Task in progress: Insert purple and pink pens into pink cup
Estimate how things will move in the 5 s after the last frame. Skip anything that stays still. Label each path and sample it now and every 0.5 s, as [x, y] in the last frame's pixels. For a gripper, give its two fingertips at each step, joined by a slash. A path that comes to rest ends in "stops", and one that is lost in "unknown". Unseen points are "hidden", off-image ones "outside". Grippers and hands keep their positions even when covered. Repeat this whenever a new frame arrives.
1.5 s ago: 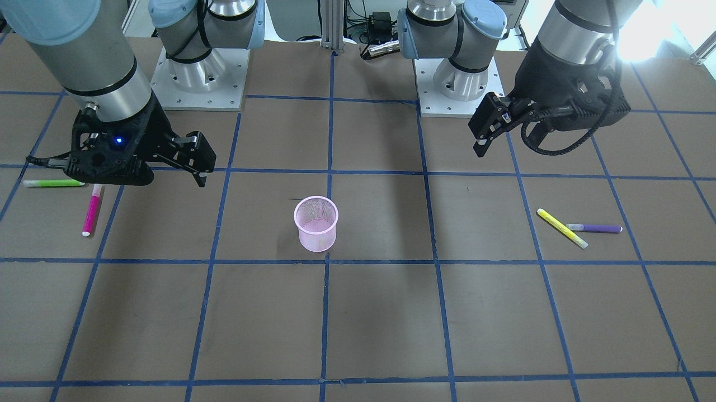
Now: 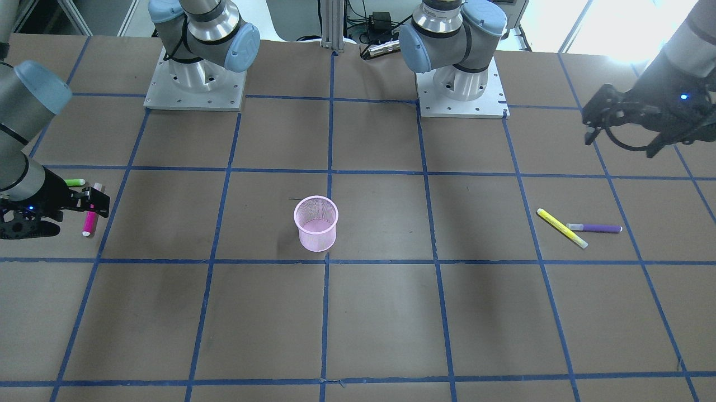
pink pen: [92, 210] [92, 210] [92, 210] [92, 210] [92, 210] [83, 212] [73, 215] [63, 218] [131, 219] [217, 210] [298, 200]
purple pen: [594, 228] [594, 228] [594, 228] [594, 228] [594, 228] [594, 228] [595, 229] [595, 230] [602, 228] [612, 220] [619, 211]
yellow pen: [562, 228] [562, 228] [562, 228] [562, 228] [562, 228] [561, 229] [559, 231] [558, 233] [551, 237] stops
robot's left gripper: [644, 154]/[588, 143] [709, 181]/[662, 152] [696, 213]/[666, 177] [664, 236]/[645, 203] [637, 242]/[624, 212] [622, 243]/[611, 215] [618, 242]/[609, 217] [612, 233]/[610, 227] [617, 229]/[616, 226] [637, 220]/[635, 217] [646, 208]/[644, 205]
robot's right gripper: [106, 214]/[63, 217] [112, 218]/[71, 223] [111, 220]/[76, 224] [104, 224]/[81, 227] [101, 225]/[84, 227] [95, 224]/[80, 225] [87, 223]/[79, 224] [66, 233]/[57, 234] [127, 236]/[117, 239] [245, 220]/[236, 223] [311, 210]/[302, 212]

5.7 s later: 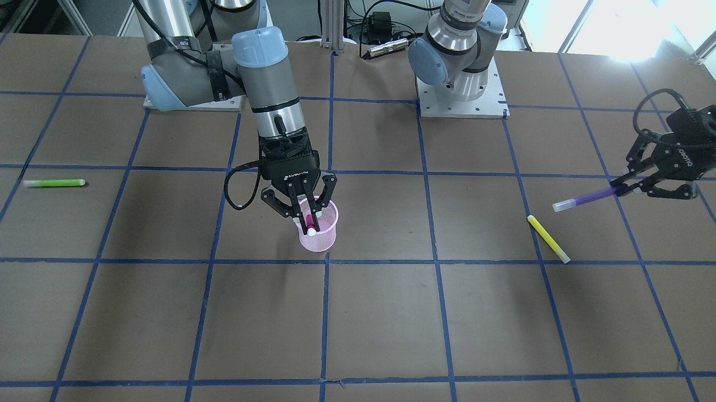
purple pen: [586, 199] [530, 192] [473, 186] [409, 199] [360, 207] [336, 207] [329, 208] [327, 210] stops
robot's left gripper: [614, 192]/[612, 188] [564, 177]/[561, 173] [505, 171]/[503, 167] [438, 185]/[436, 182] [377, 192]/[375, 189] [356, 193]/[355, 190] [348, 195]/[346, 192] [343, 200]/[342, 196] [345, 206]/[342, 199] [355, 213]/[342, 184] [395, 197]/[370, 172]
robot's right gripper: [316, 229]/[307, 231] [318, 228]/[293, 233] [303, 240]/[254, 246] [243, 237]/[187, 242] [220, 203]/[161, 208] [219, 193]/[161, 194] stops

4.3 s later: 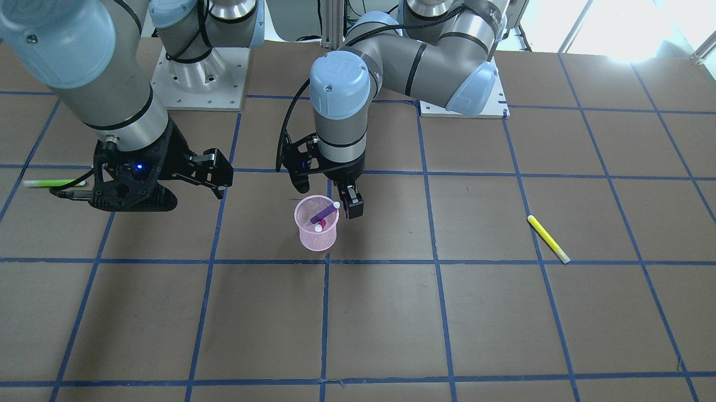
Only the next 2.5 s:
robot's left gripper: [350, 213]/[340, 189] [375, 205]/[355, 178] [454, 176]/[417, 155] [512, 148]/[465, 137] [526, 140]/[472, 140] [518, 143]/[465, 147]
robot's right gripper: [220, 193]/[164, 194] [219, 192]/[163, 192] [216, 180]/[159, 177] [212, 158]/[154, 155] [212, 151]/[155, 147] [212, 150]/[155, 147]

